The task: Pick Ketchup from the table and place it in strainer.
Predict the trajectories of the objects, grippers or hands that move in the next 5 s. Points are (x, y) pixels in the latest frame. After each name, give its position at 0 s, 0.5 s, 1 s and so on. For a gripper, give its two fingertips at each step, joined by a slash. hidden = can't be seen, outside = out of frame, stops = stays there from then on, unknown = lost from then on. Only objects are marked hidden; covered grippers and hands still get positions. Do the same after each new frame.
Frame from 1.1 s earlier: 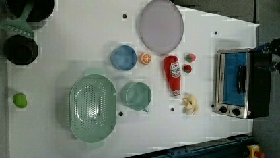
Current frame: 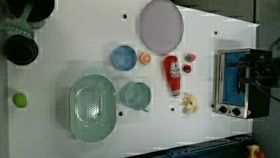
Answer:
red plush ketchup bottle: (173, 74) (173, 74) (173, 74) (174, 73) (176, 72) (175, 72) (177, 72) (195, 69) (195, 72) (145, 92) (102, 104)
black robot gripper: (227, 65)/(239, 81) (199, 69)/(211, 75) (181, 67)/(191, 68) (174, 73)/(185, 72) (167, 80)/(180, 78) (165, 81)/(176, 80) (169, 82)/(179, 81) (191, 79)/(201, 79) (191, 84)/(201, 84) (138, 103)/(148, 105) (96, 114)/(105, 114)

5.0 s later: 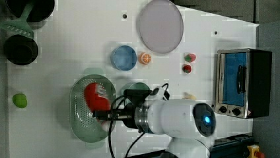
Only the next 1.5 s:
red plush ketchup bottle: (99, 104) (91, 118) stops
black robot gripper: (93, 114)/(102, 114) (95, 104)/(105, 104) (134, 92)/(144, 95) (205, 67)/(221, 84)

